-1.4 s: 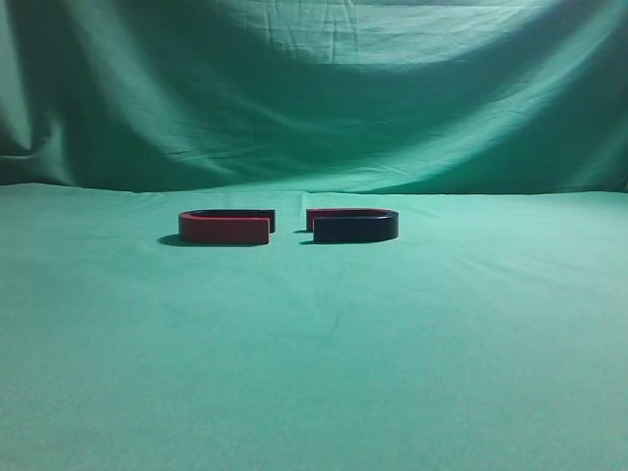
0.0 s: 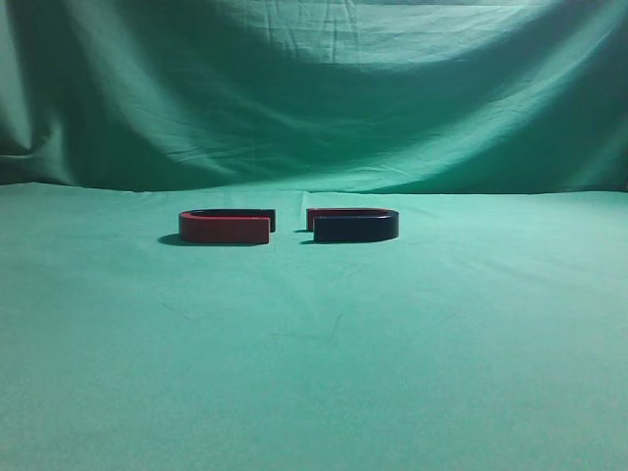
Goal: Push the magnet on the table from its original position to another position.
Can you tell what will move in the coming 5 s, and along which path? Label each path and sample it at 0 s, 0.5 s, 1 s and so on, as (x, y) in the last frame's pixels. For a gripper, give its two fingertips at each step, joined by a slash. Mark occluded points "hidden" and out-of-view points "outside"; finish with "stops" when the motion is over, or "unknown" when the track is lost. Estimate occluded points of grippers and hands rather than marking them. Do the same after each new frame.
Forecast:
red and dark blue horseshoe magnet: (352, 225) (352, 225) (352, 225) (352, 225) (352, 225) (352, 225) (347, 225) (333, 225) (319, 226) stops
robot's right gripper: outside outside outside (622, 21)/(622, 21) (469, 137)/(469, 137) (421, 212)/(421, 212) (396, 230)/(396, 230) (378, 230)/(378, 230) (414, 19)/(414, 19) outside outside

